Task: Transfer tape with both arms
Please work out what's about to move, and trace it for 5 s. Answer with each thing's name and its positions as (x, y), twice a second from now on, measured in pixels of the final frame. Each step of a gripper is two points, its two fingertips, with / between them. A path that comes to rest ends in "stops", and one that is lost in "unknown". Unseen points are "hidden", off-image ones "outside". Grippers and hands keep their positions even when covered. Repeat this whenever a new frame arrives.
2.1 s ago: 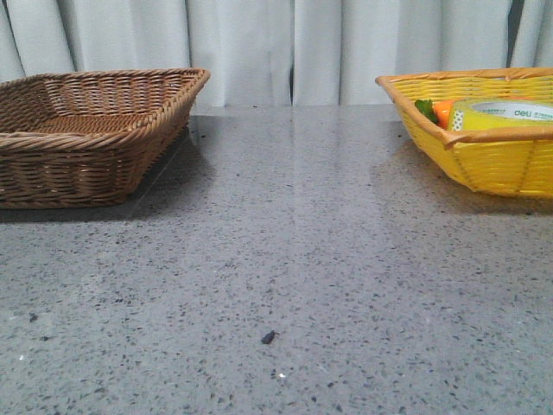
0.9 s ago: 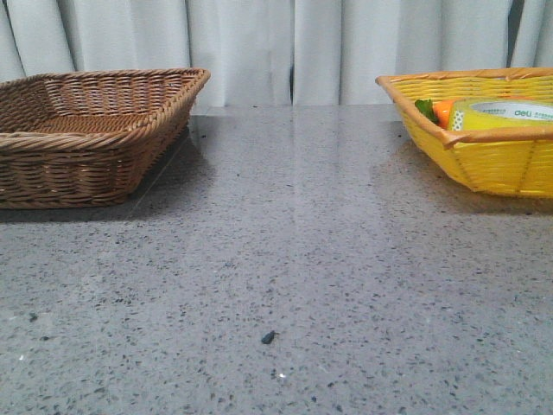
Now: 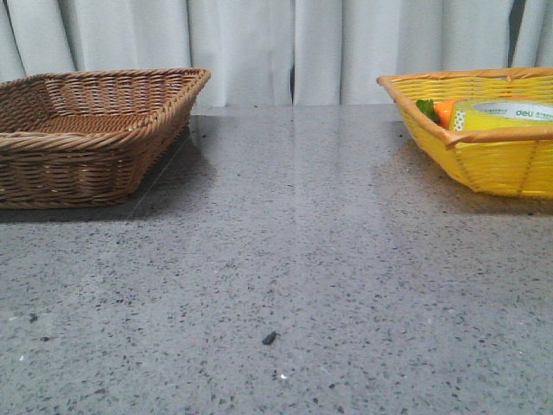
yellow tape roll: (507, 133) (507, 133) (507, 133) (507, 133) (506, 108) (454, 12) (297, 65) (276, 149) stops
right gripper: outside outside outside (459, 67)/(517, 84) (443, 128)/(499, 128) outside (238, 31)/(266, 36) (235, 69)/(299, 80) outside outside outside

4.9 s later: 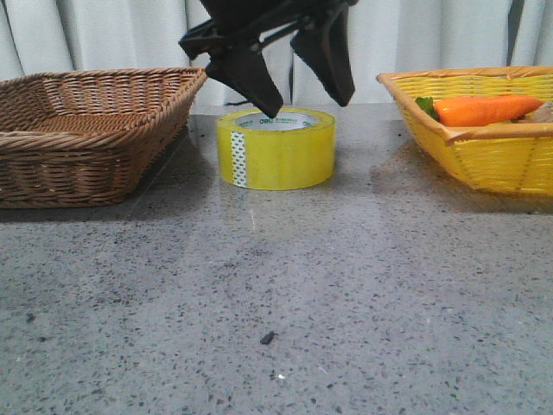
yellow tape roll: (276, 149) hidden hidden (88, 46) (89, 80) (91, 122) stops
left gripper: (273, 117)/(344, 105) outside outside (126, 36)/(139, 34) outside outside outside outside outside outside outside

